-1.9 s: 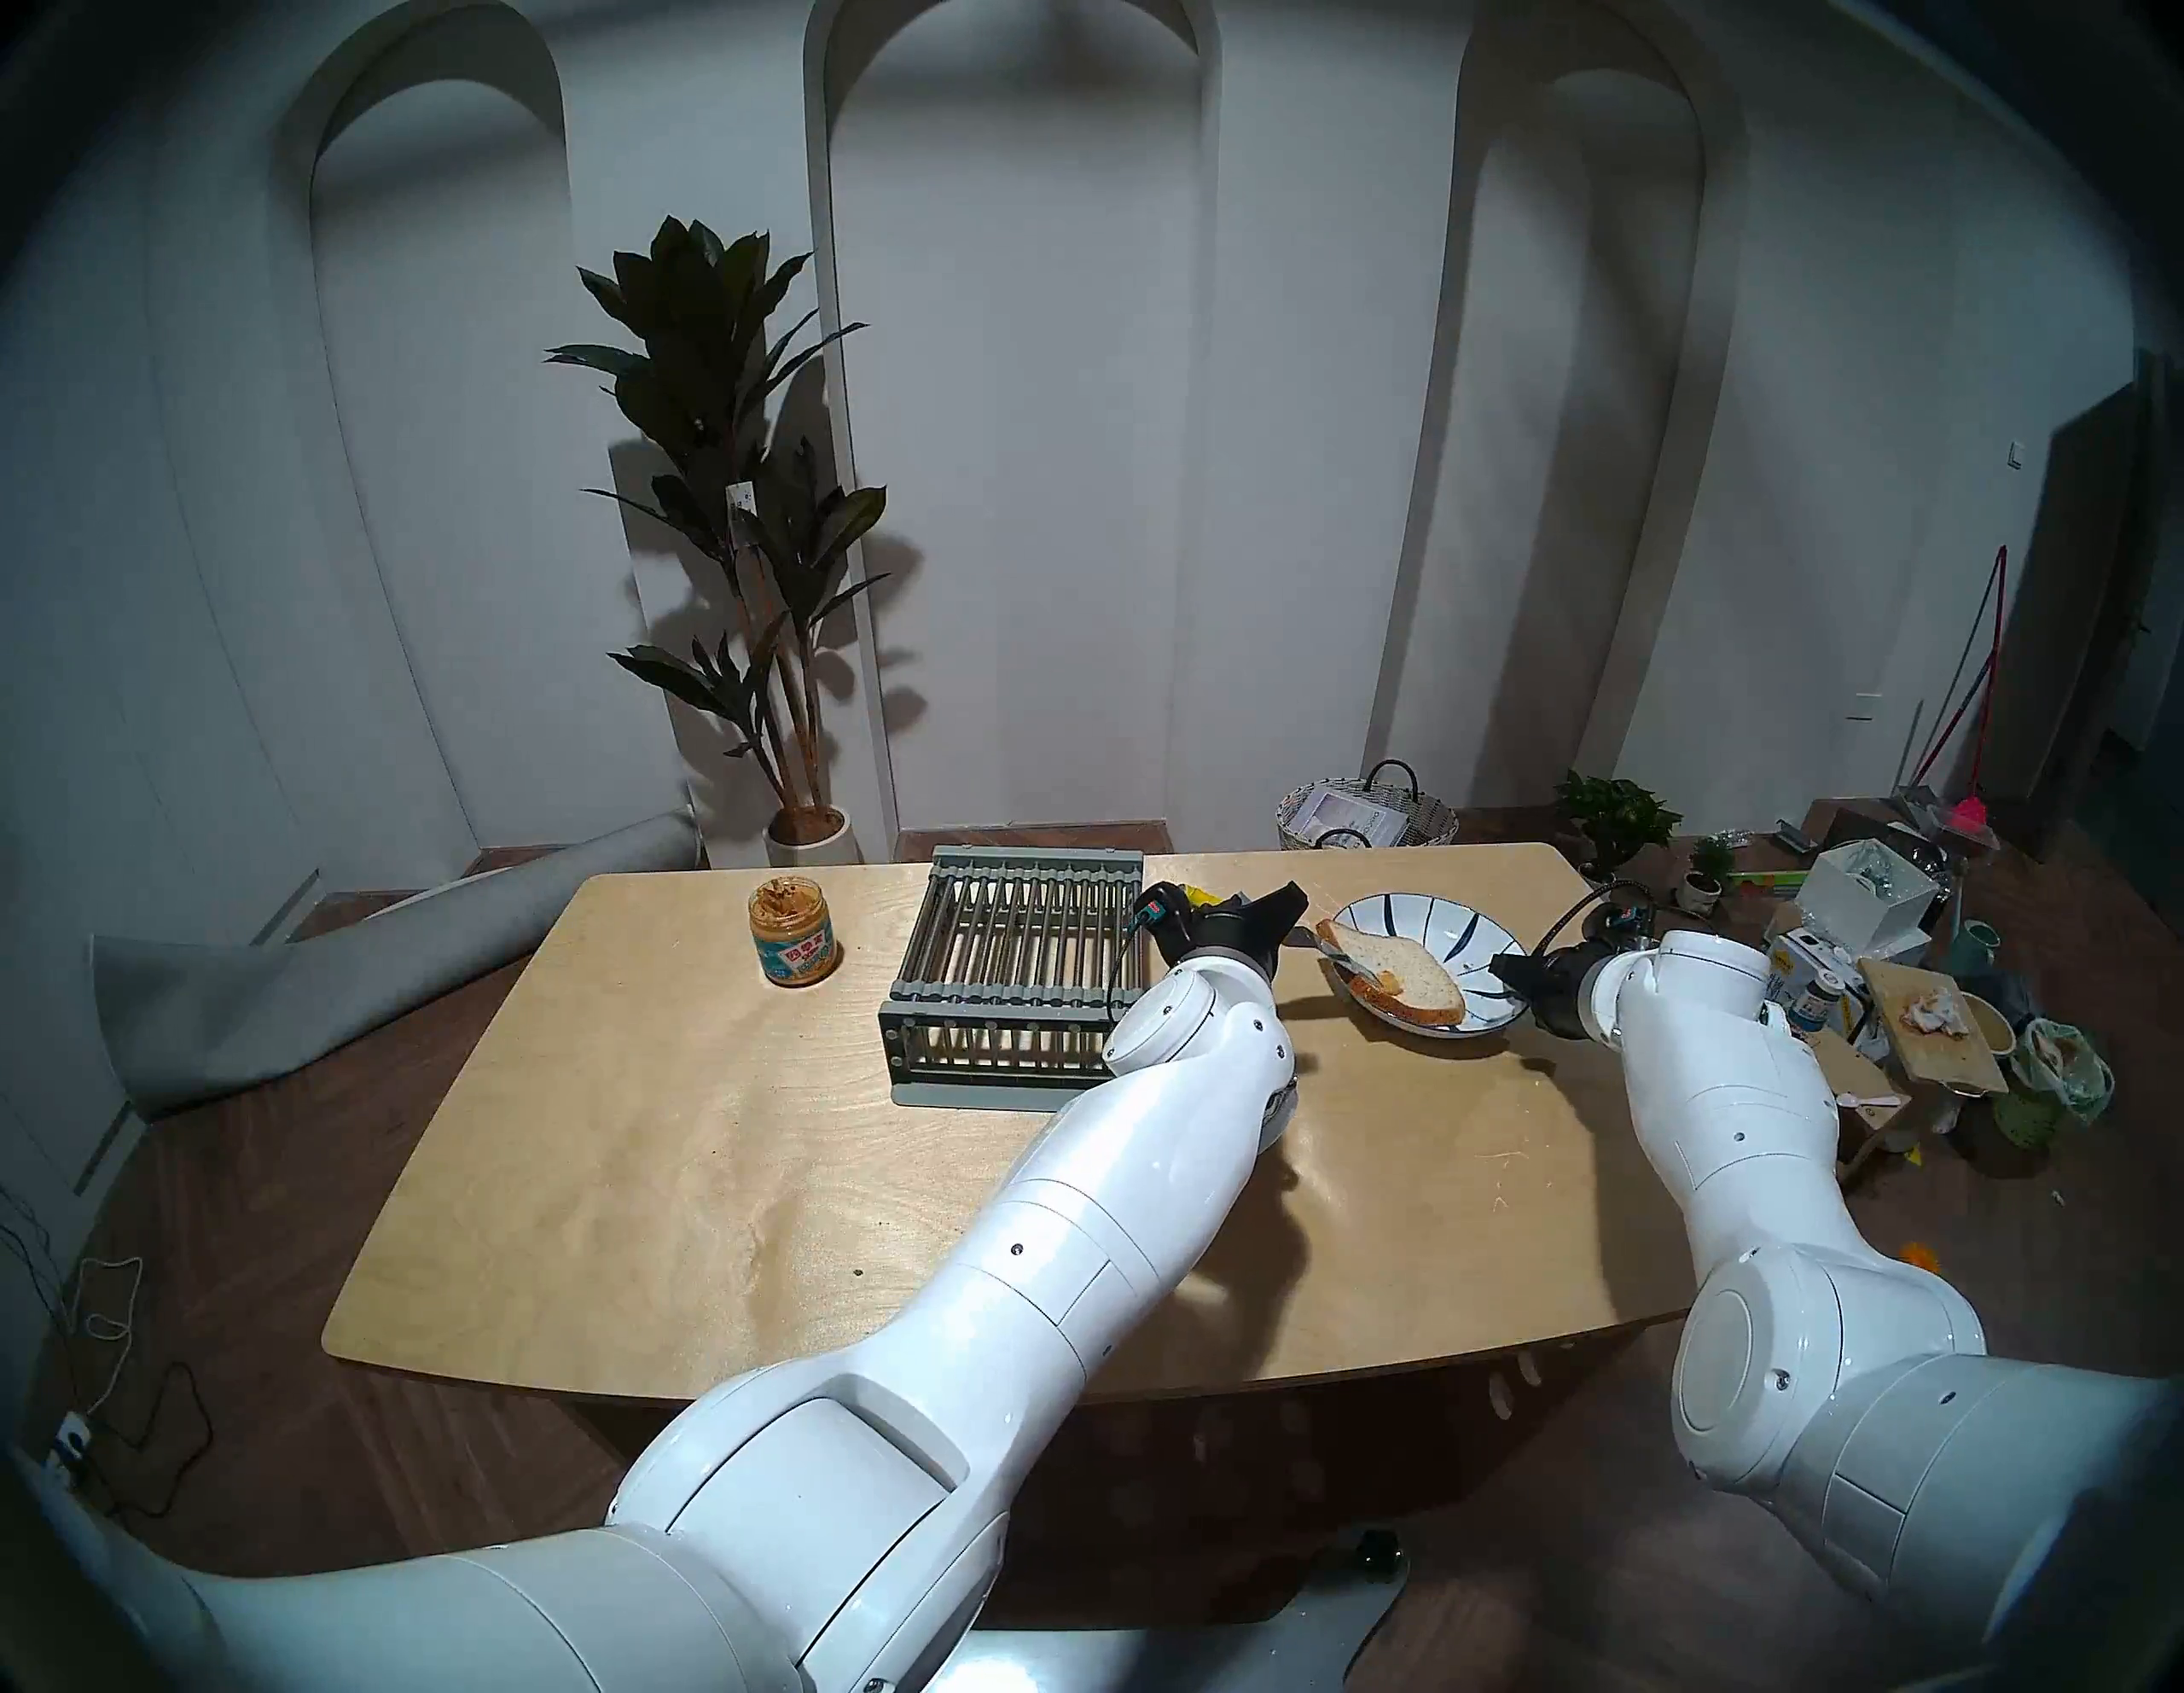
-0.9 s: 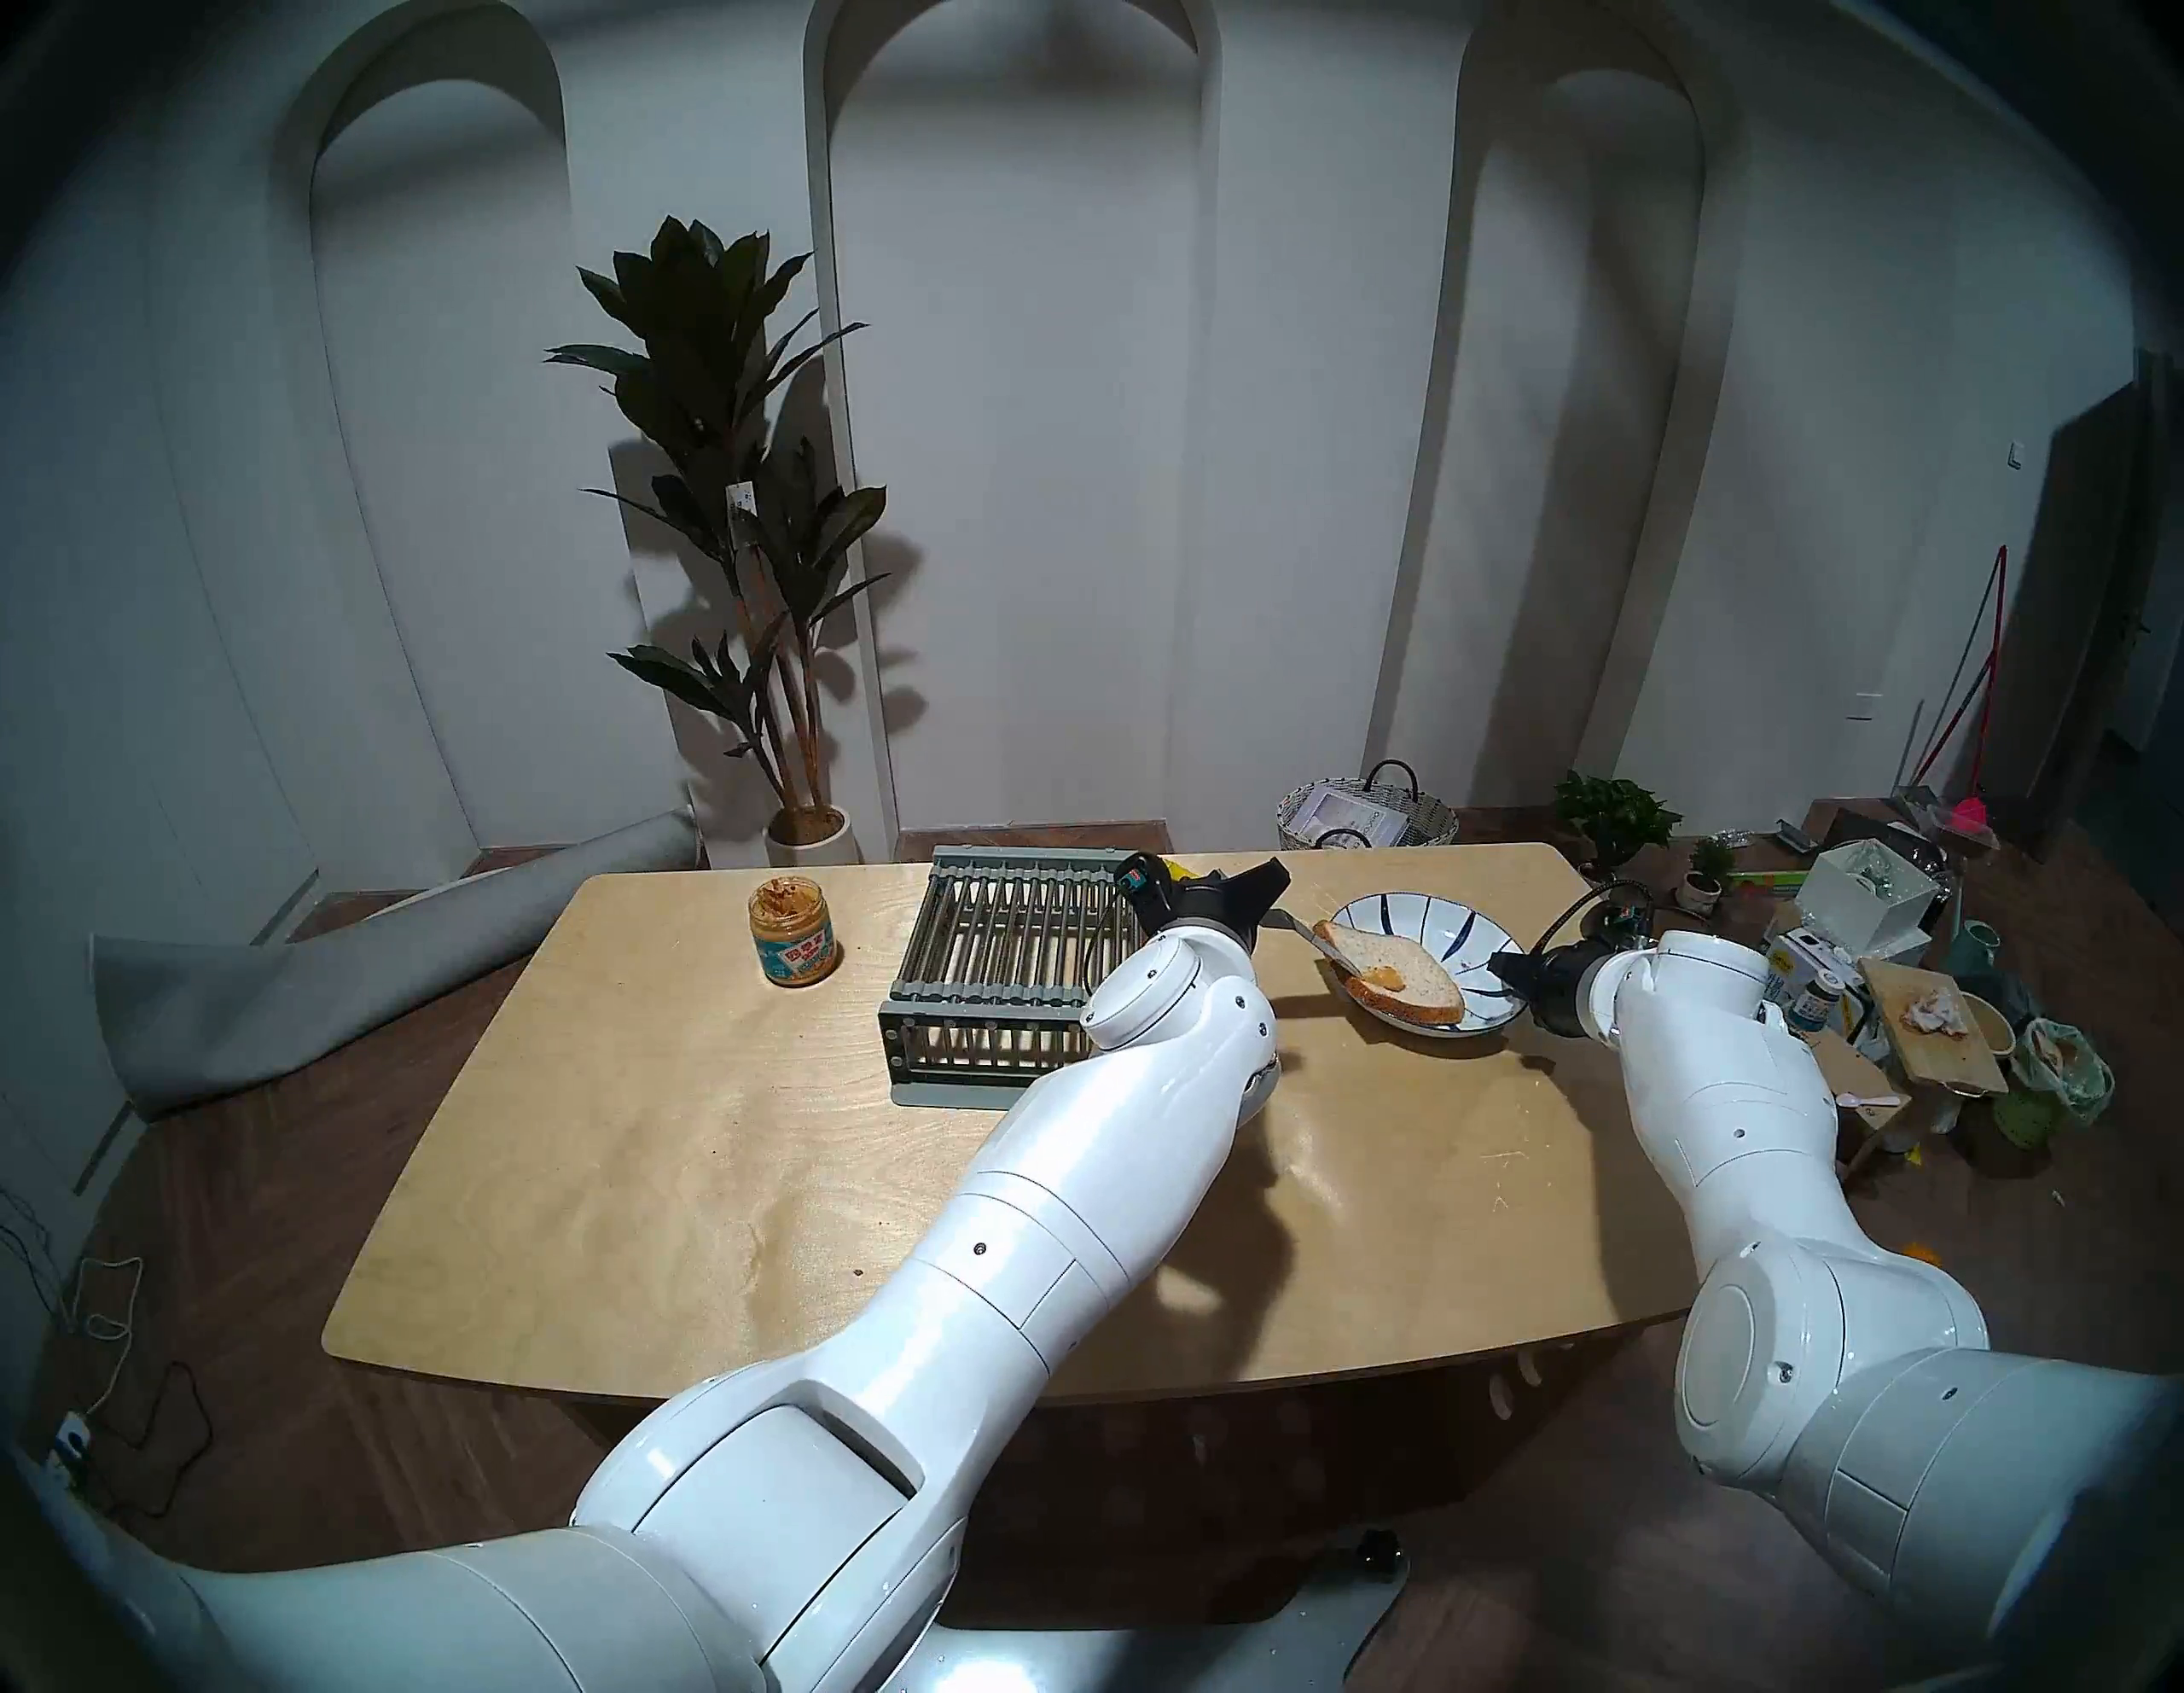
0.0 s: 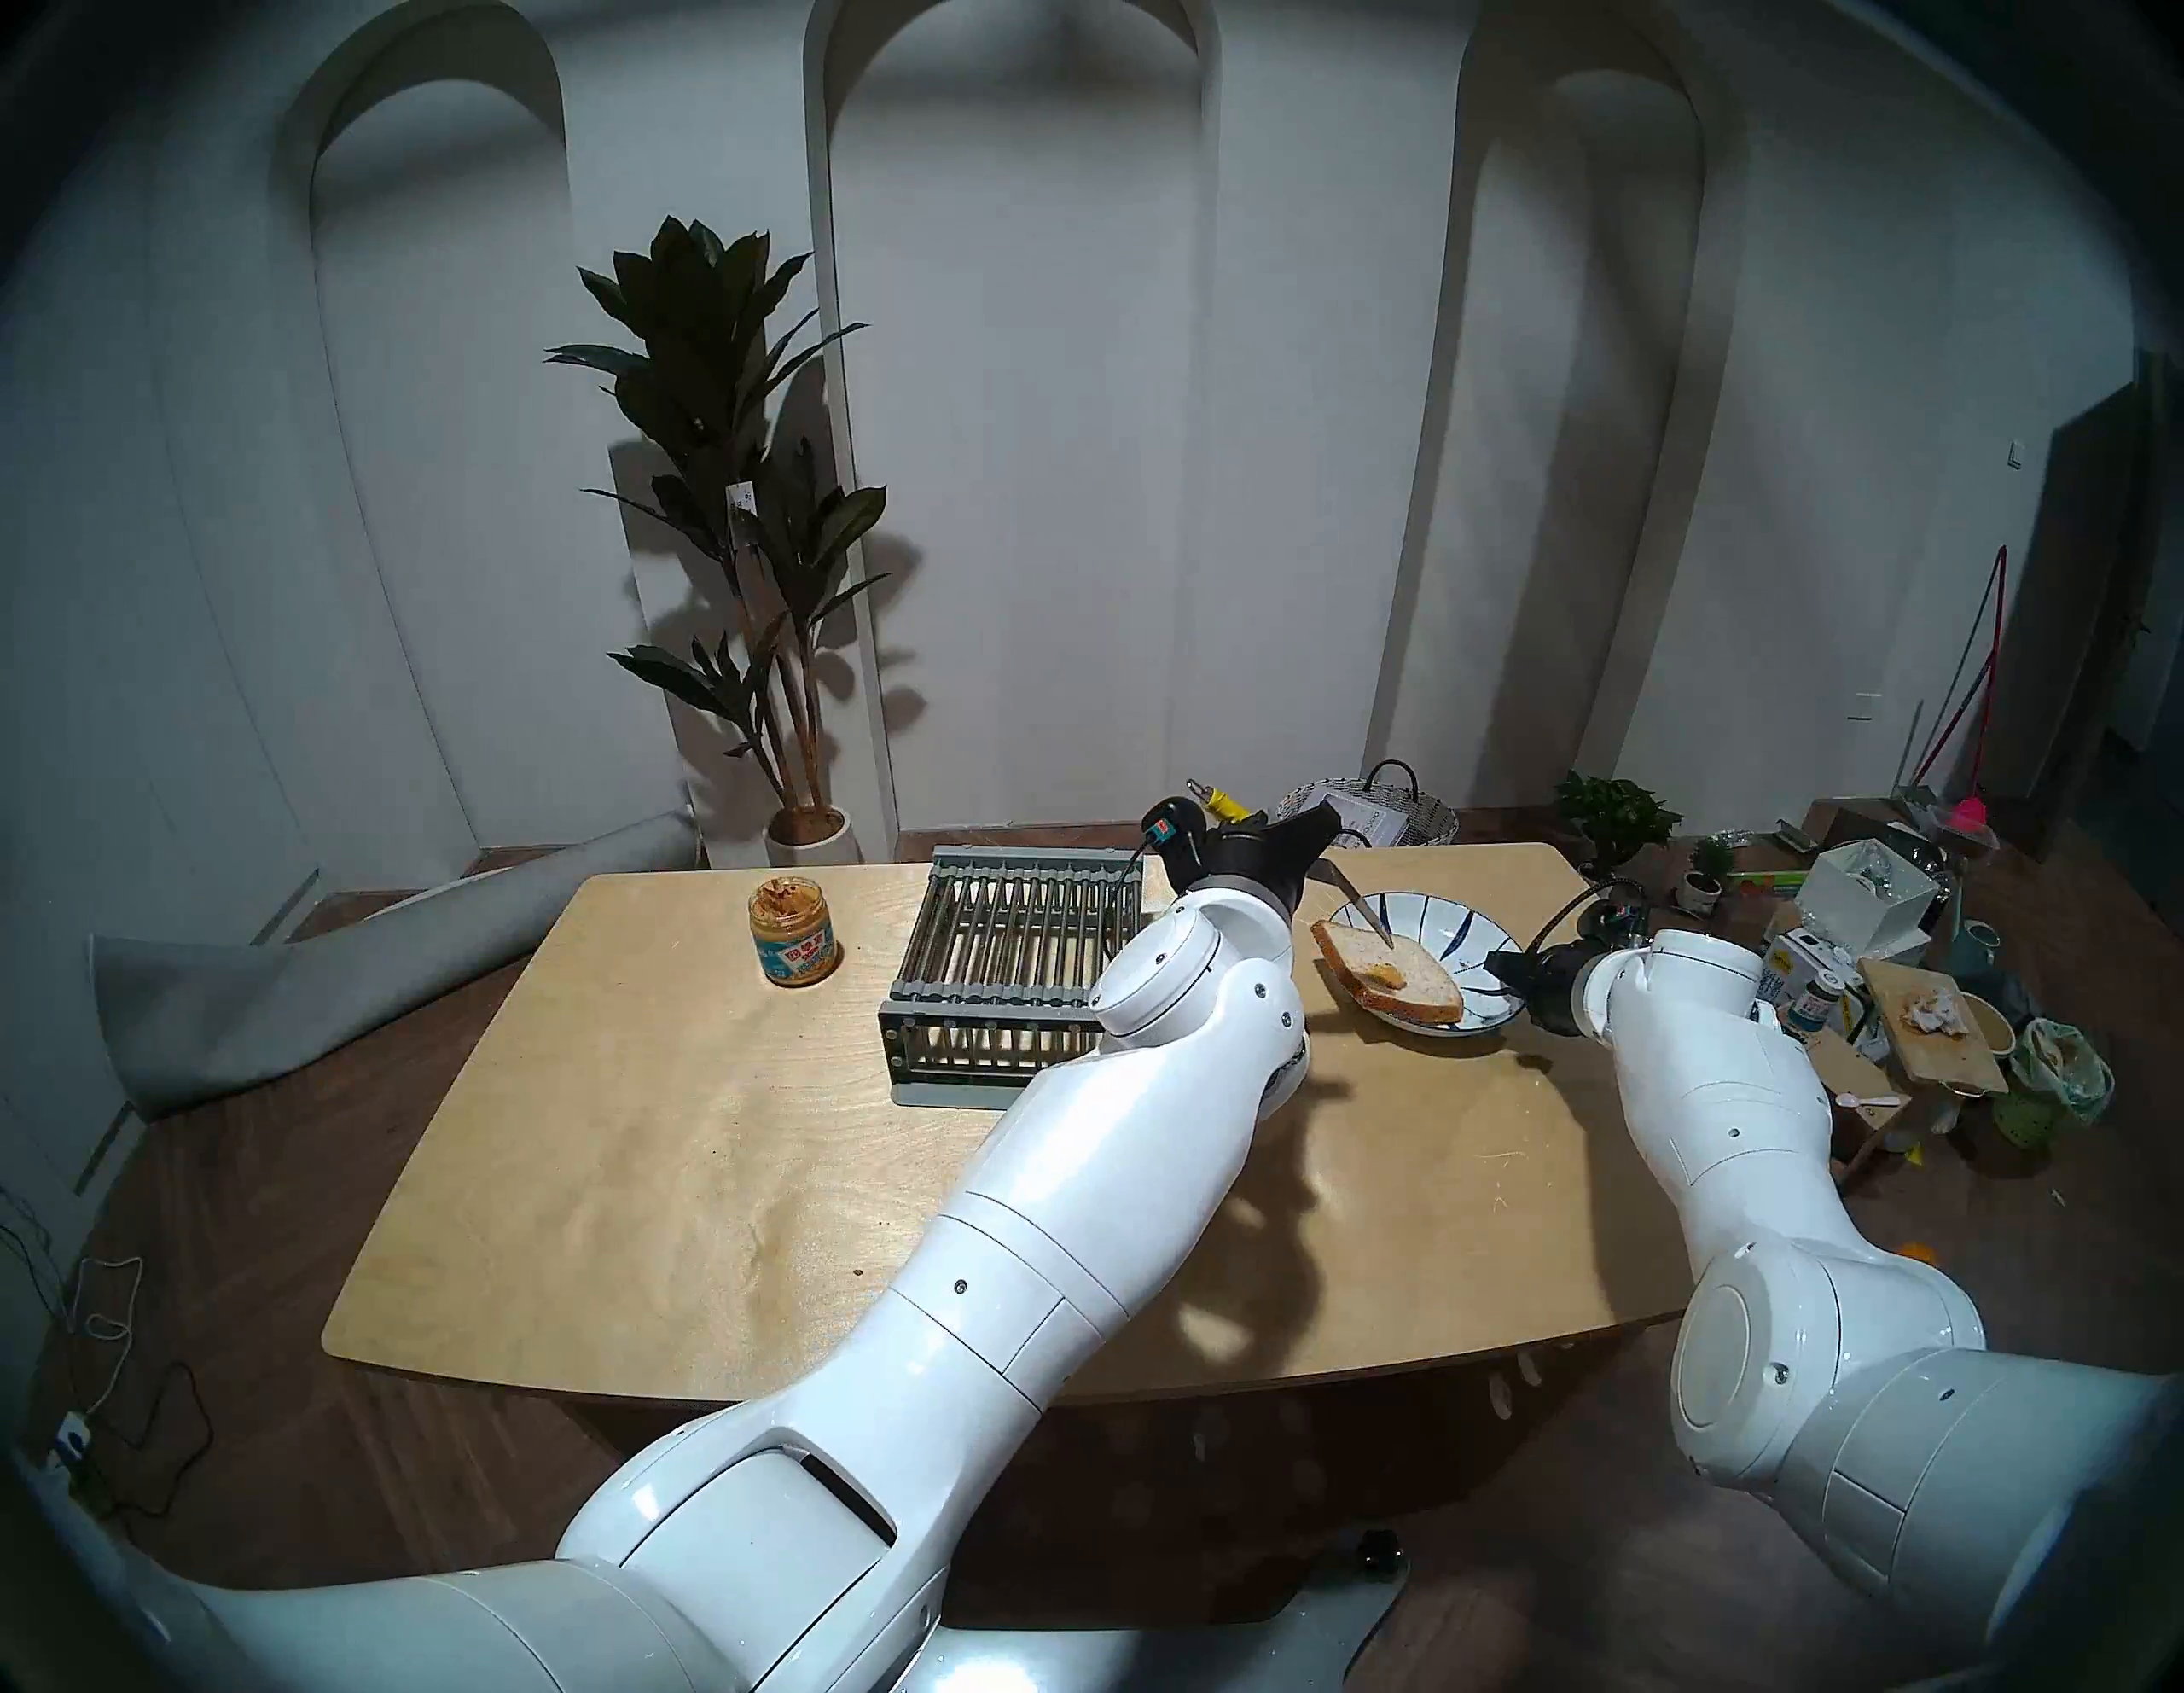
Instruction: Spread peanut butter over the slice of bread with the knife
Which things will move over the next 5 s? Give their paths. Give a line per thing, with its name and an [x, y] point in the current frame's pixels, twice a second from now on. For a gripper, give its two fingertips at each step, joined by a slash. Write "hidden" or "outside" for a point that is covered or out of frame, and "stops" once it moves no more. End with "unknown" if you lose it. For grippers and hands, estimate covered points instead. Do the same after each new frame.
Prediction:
knife with yellow handle: [1300, 860] [1276, 836] [1274, 831] [1263, 819] [1198, 798] [1077, 830] [956, 861] [919, 886] [937, 907] [955, 928] [952, 942]
robot's left gripper: [1253, 816]/[1258, 812] [1230, 791]/[1235, 787] [1230, 792]/[1235, 788] [1232, 773]/[1238, 770] [1176, 725]/[1183, 723] [1019, 664]/[1027, 662] [913, 747]/[921, 746] [912, 786]/[920, 786] [975, 824]/[982, 824] [958, 855]/[965, 855] [955, 866]/[962, 866]
robot's right gripper: [1496, 974]/[1493, 973] [1492, 977]/[1489, 976] [1518, 996]/[1451, 972] [1568, 932]/[1502, 904] [1614, 832]/[1544, 811] [1555, 854]/[1482, 843] [1518, 857]/[1440, 844] [1503, 856]/[1425, 846] [1495, 846]/[1416, 837] stops

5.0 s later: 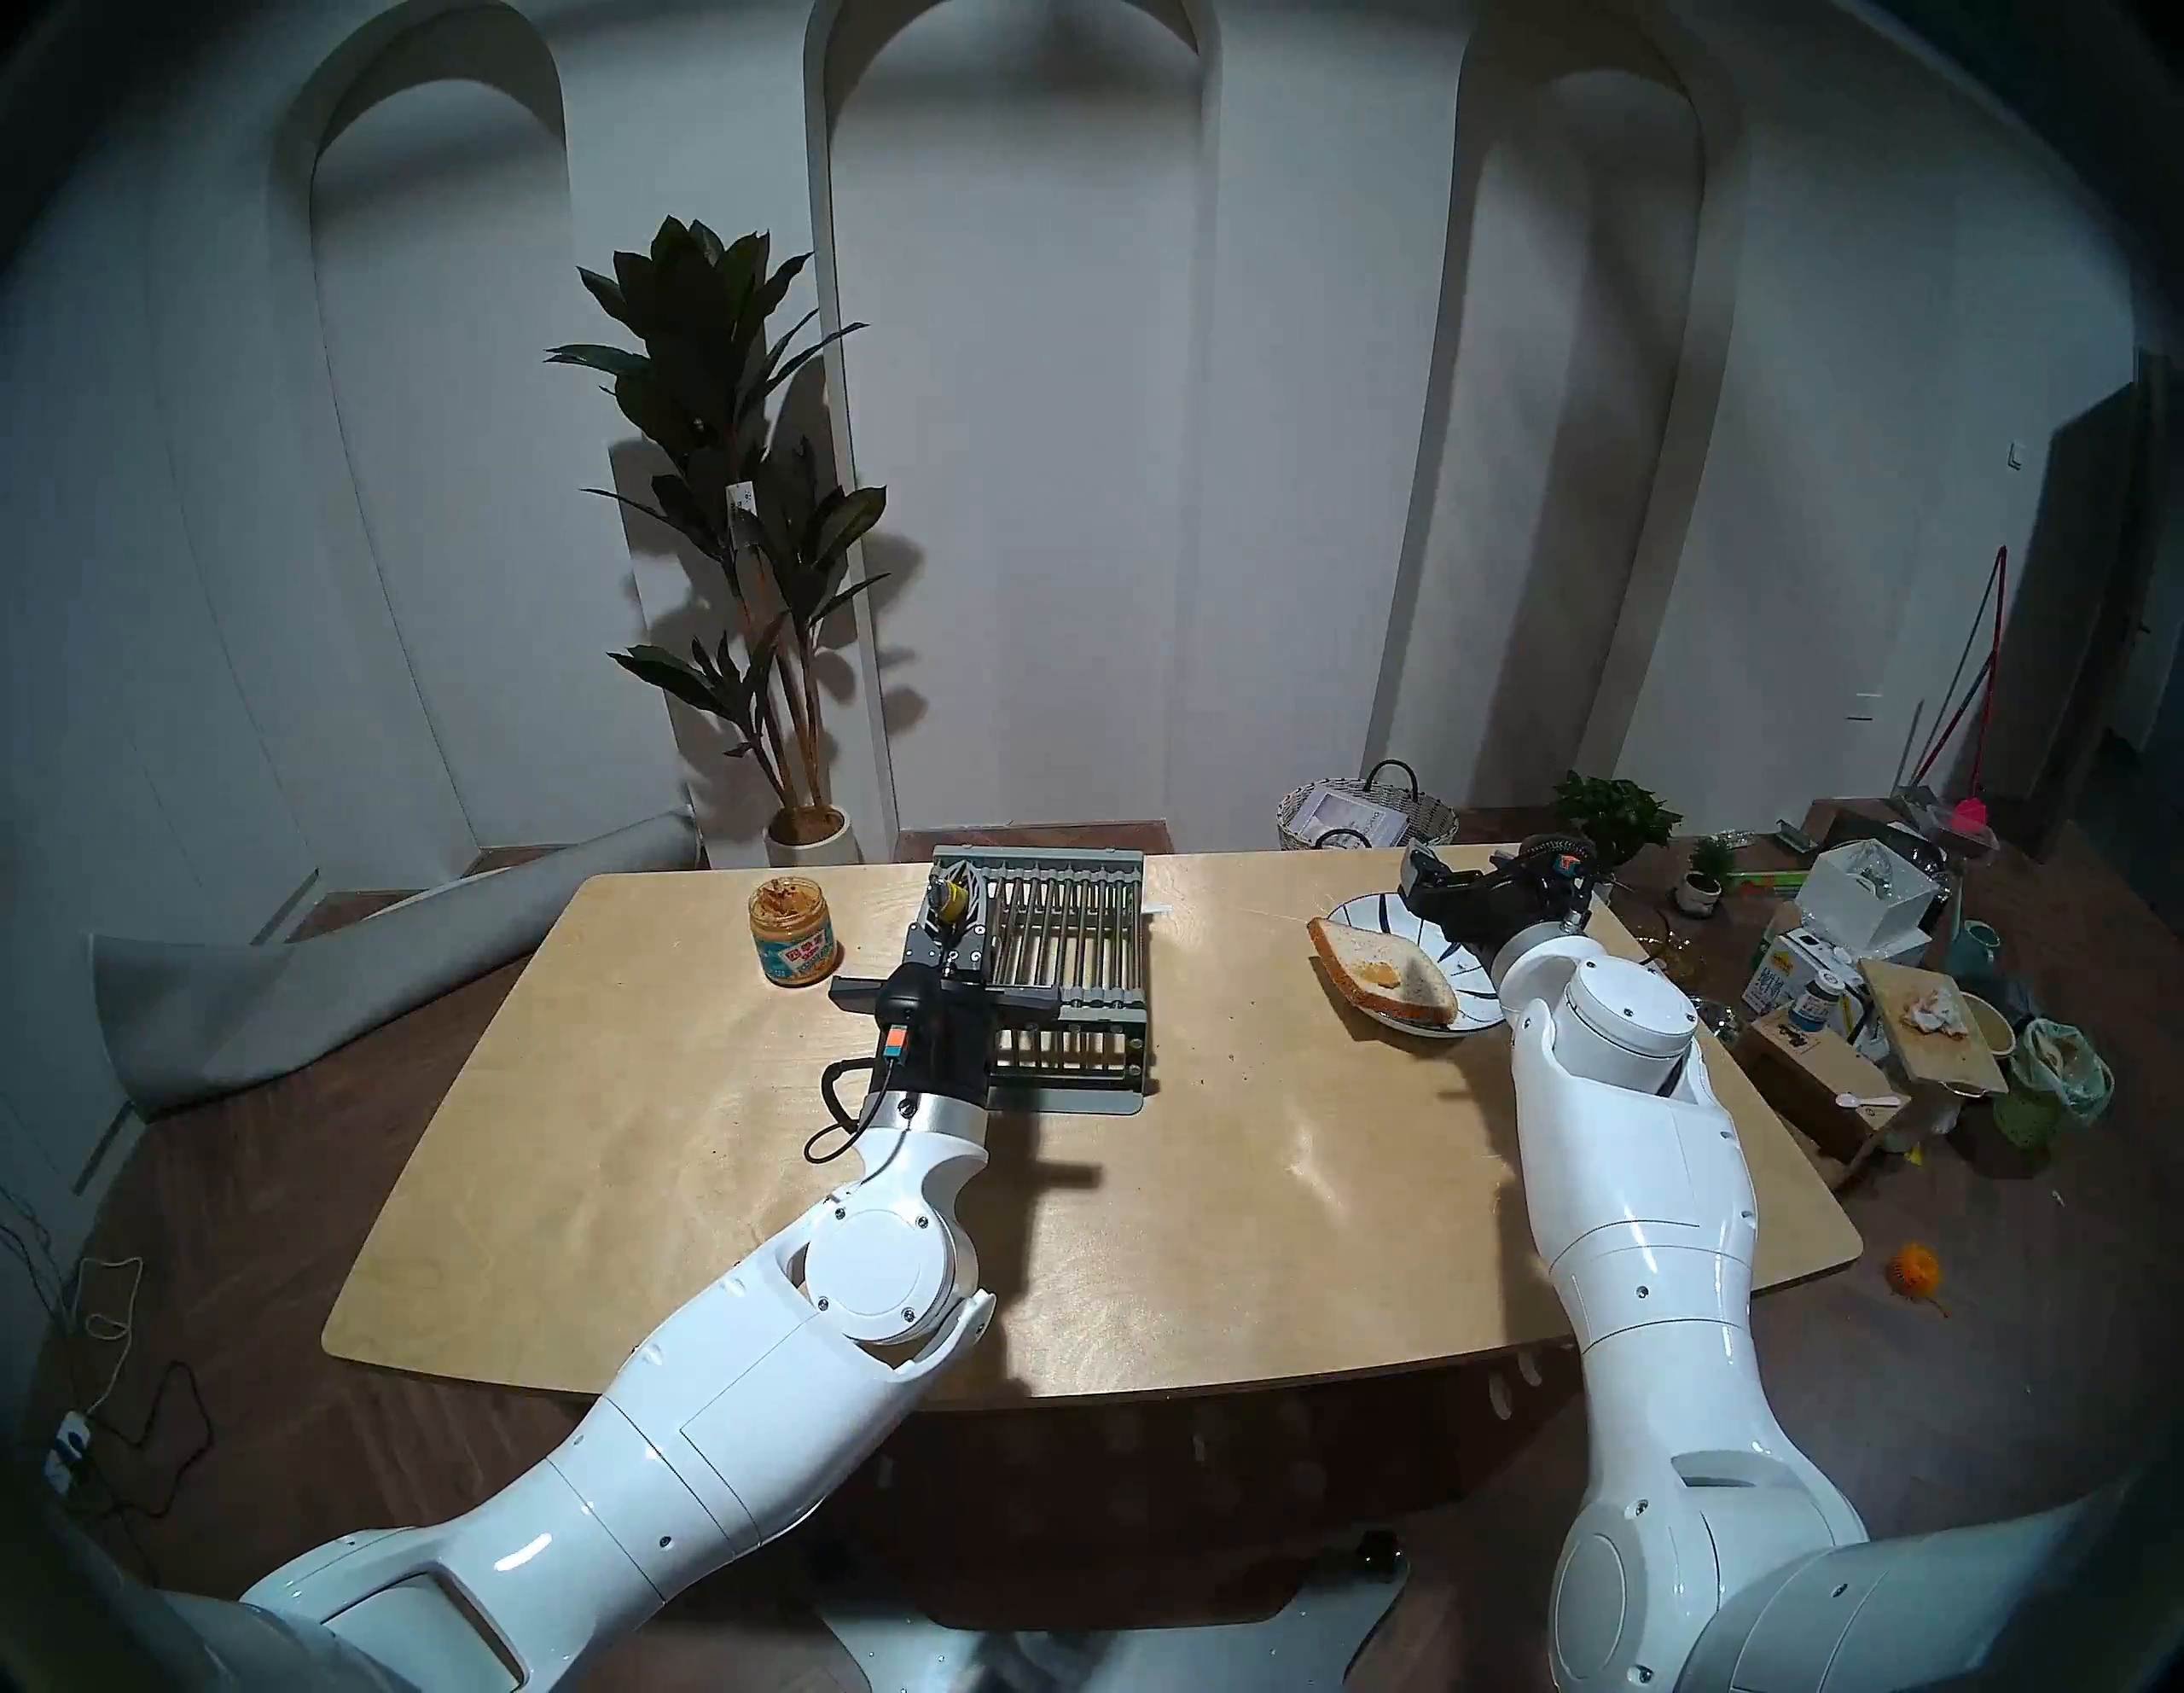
knife with yellow handle: [952, 942] [952, 966] [952, 993] [962, 993] [979, 1000] [1007, 1000] stops
robot's left gripper: [955, 866]/[962, 866] [951, 895]/[958, 895] [949, 927]/[956, 927] [959, 924]/[965, 924] [964, 934]/[979, 934] [921, 927]/[1020, 925] [908, 877]/[1015, 870] [870, 779]/[988, 772] [786, 756]/[905, 765] [775, 806]/[883, 830] [722, 836]/[819, 842]
robot's right gripper: [1478, 848]/[1399, 838] [1476, 853]/[1398, 843] [1475, 852]/[1397, 843] [1485, 853]/[1406, 843] [1495, 859]/[1417, 848] [1494, 864]/[1416, 854] [1489, 862]/[1411, 852] [1475, 851]/[1396, 845] [1435, 810]/[1356, 812] [1411, 810]/[1332, 815] [1414, 846]/[1335, 849]

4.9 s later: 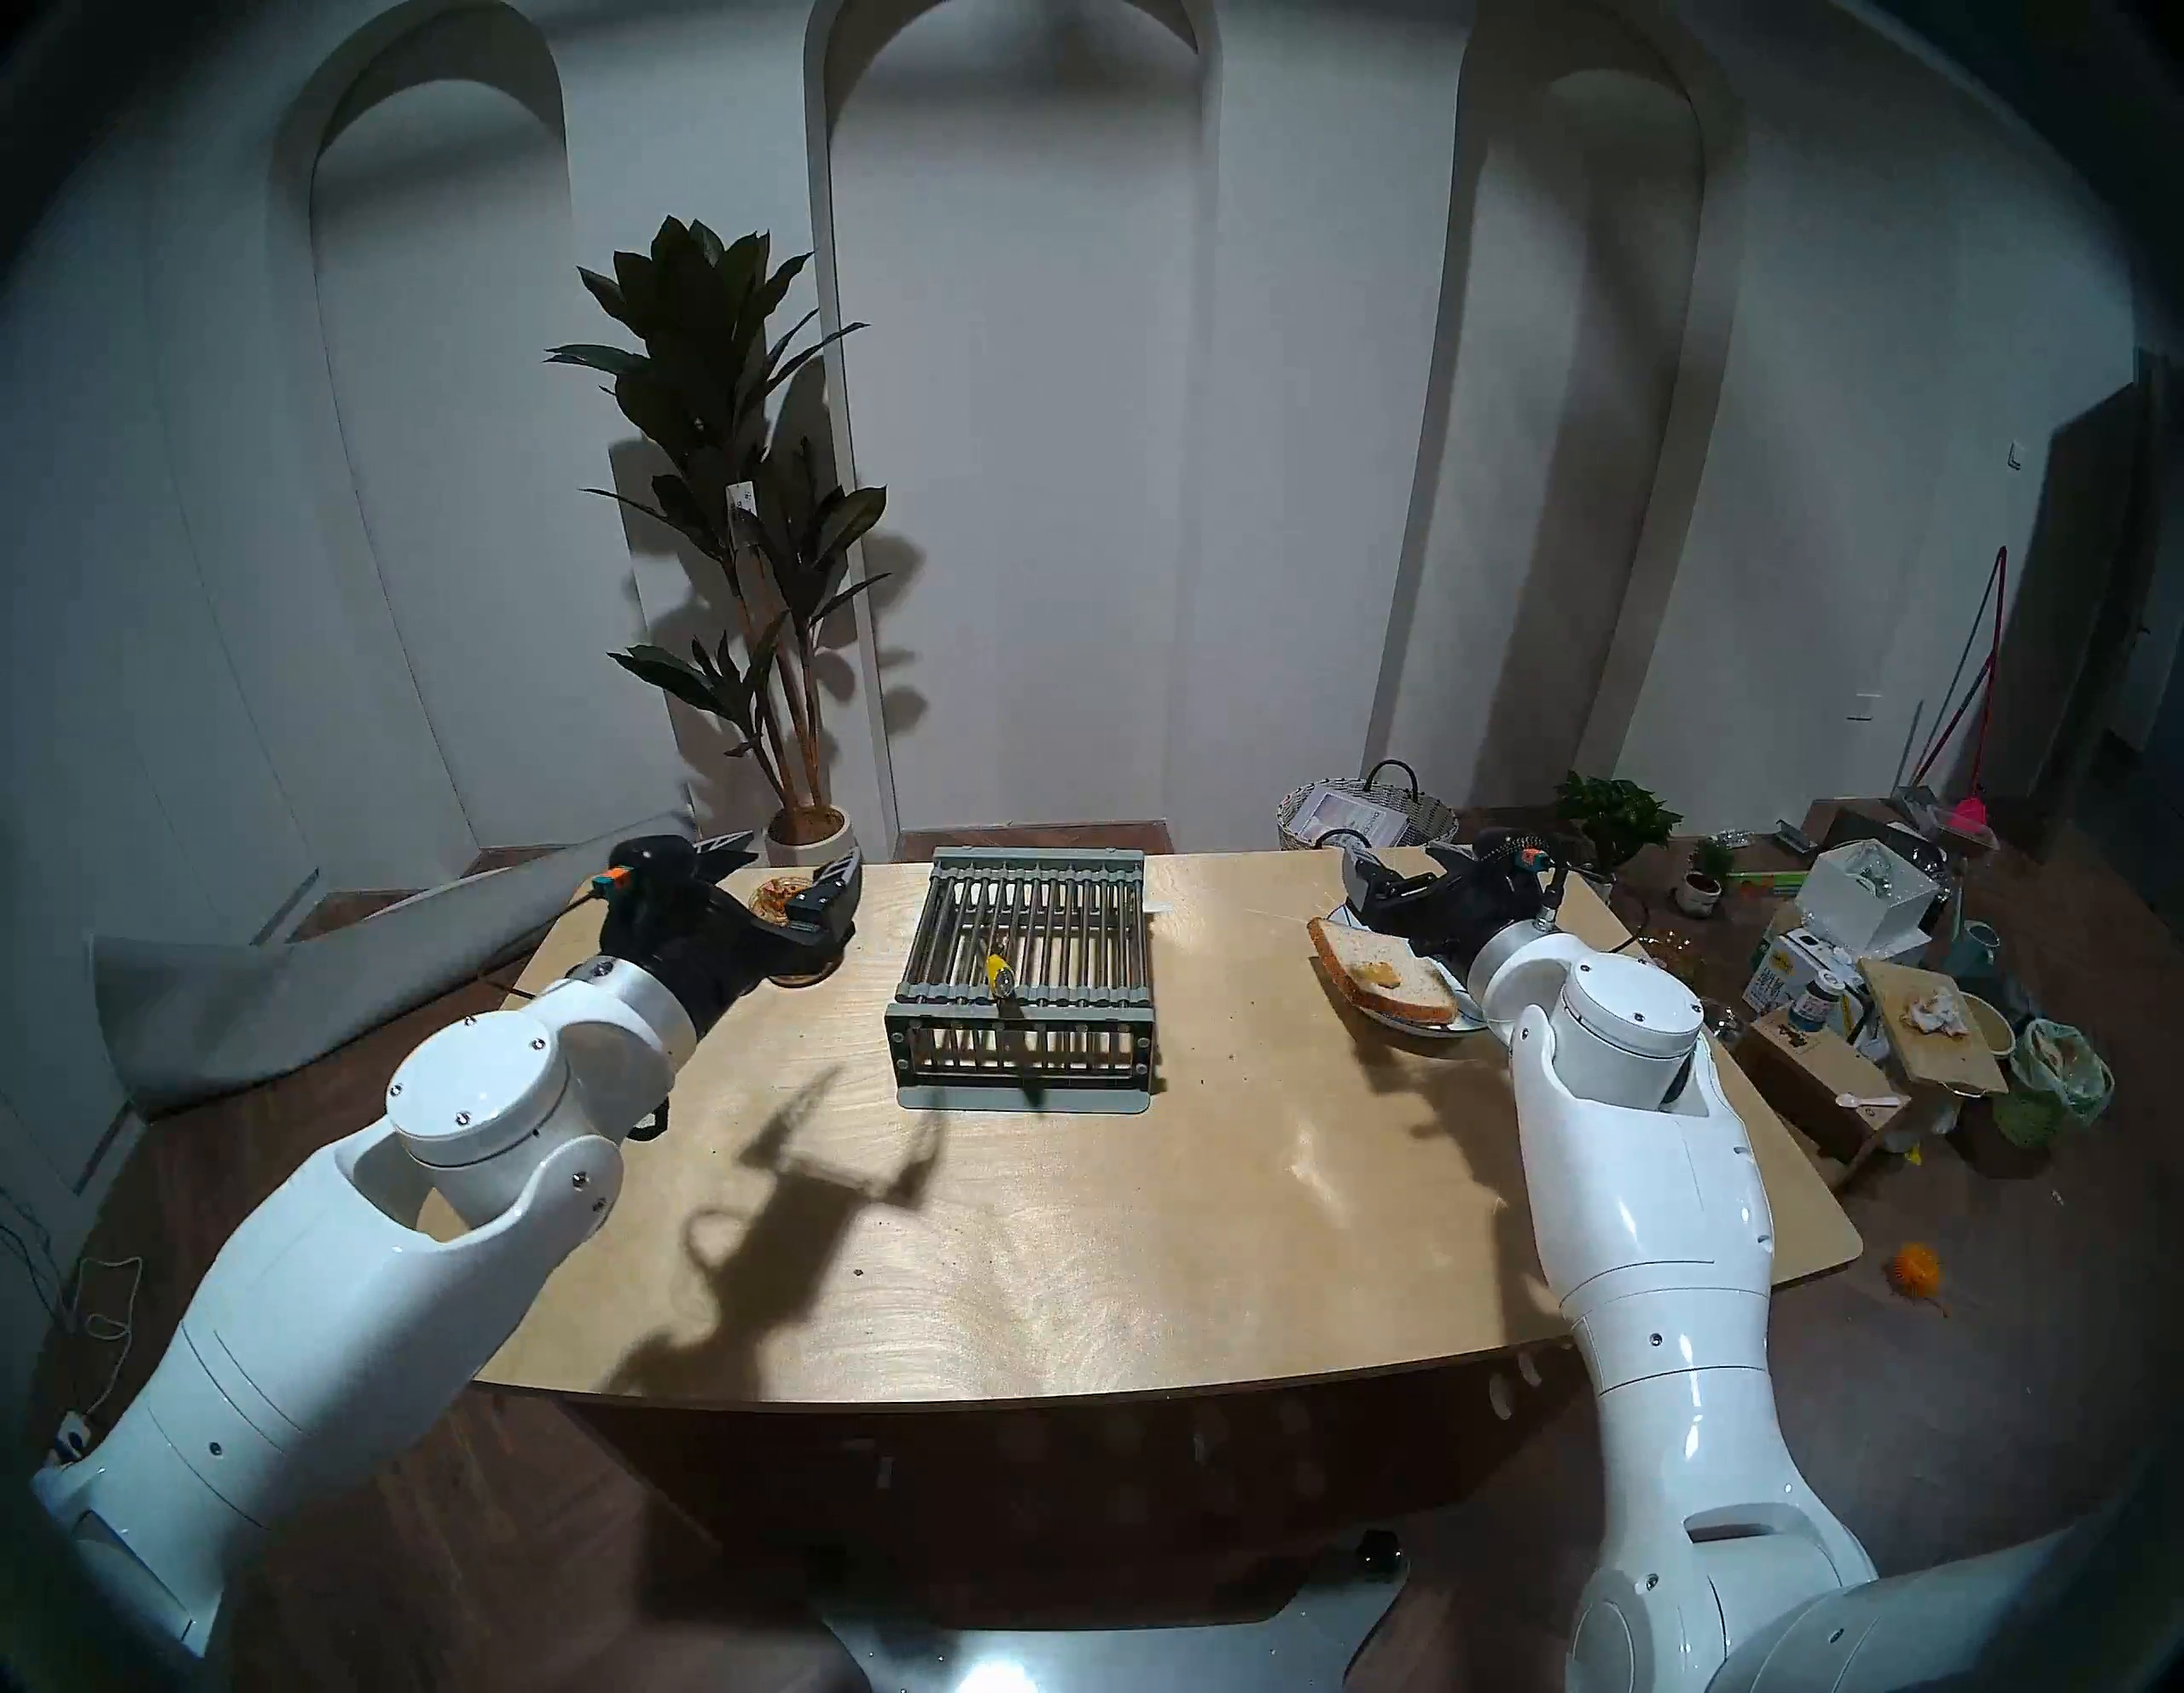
robot's left gripper: [744, 839]/[843, 853] [678, 848]/[773, 837] stops

